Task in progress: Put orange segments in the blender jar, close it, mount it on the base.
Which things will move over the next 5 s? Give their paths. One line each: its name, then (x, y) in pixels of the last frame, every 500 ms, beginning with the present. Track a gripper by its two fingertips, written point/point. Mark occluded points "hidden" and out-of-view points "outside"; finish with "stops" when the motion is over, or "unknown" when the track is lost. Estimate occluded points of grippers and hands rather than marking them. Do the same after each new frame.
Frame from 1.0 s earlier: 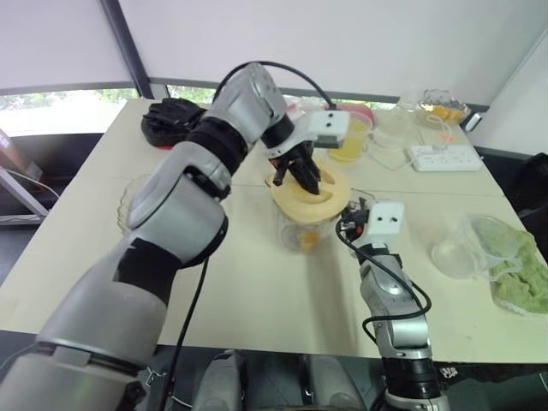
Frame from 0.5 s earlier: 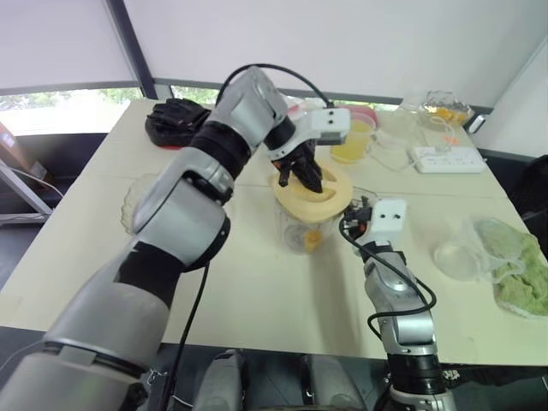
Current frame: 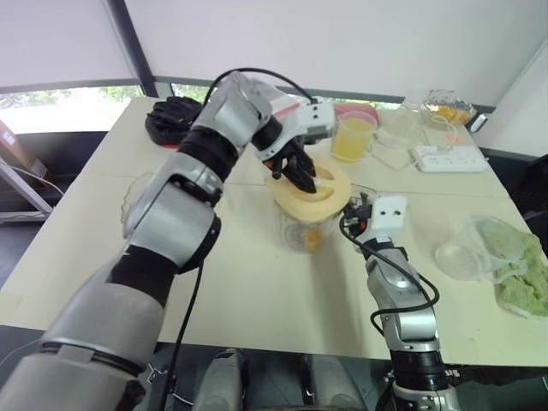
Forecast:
clear blender jar: (311, 212) (311, 212) (311, 212) (321, 200) (359, 149) (368, 70) (330, 79) (321, 83) (319, 91) stops
yellow blender lid: (310, 188) (310, 188) (310, 188) (322, 176) (369, 113) (390, 14) (338, 21) (326, 26) (323, 39) (324, 39) (318, 38)
orange segment: (313, 238) (313, 236) (313, 236) (320, 229) (346, 185) (357, 116) (330, 116) (321, 118) (320, 126) stops
left gripper: (315, 176)/(315, 193) (326, 157)/(330, 175) (310, 0)/(312, 9) (178, 94)/(198, 98) (209, 146)/(229, 151) (209, 170)/(230, 175) (225, 177)/(246, 184) (225, 182)/(245, 190) (229, 182)/(248, 191) stops
right gripper: (351, 199)/(362, 193) (351, 195)/(362, 189) (351, 195)/(362, 189) (360, 189)/(372, 182) (400, 151)/(409, 143) (416, 63)/(426, 56) (366, 60)/(377, 53) (356, 63)/(367, 56) (354, 73)/(365, 66) (353, 77)/(367, 70) (345, 82)/(367, 78)

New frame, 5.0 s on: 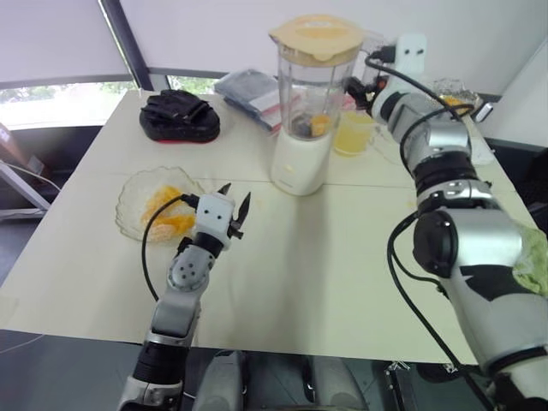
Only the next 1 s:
right gripper: (345, 82)/(367, 78) (357, 129)/(381, 123) (380, 157)/(406, 146)

